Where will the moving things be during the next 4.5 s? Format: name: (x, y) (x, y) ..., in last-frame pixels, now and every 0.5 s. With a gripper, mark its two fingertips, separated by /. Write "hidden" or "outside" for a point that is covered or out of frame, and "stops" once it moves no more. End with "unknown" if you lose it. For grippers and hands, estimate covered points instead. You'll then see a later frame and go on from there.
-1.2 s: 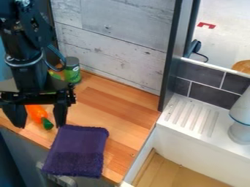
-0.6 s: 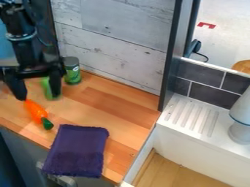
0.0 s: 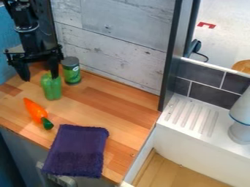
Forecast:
green bell pepper: (52, 86) (52, 86) (54, 86) (55, 86) (64, 73) (108, 71) (124, 84) (127, 98) (130, 111) (126, 114)
black robot gripper: (27, 81)/(55, 78) (32, 76)/(57, 74) (41, 77)/(59, 76) (48, 78)/(59, 77) (58, 64)/(65, 63) (104, 61)/(110, 61) (120, 74)/(126, 74) (123, 88)/(130, 88) (127, 102)/(133, 103) (122, 104)/(130, 104)

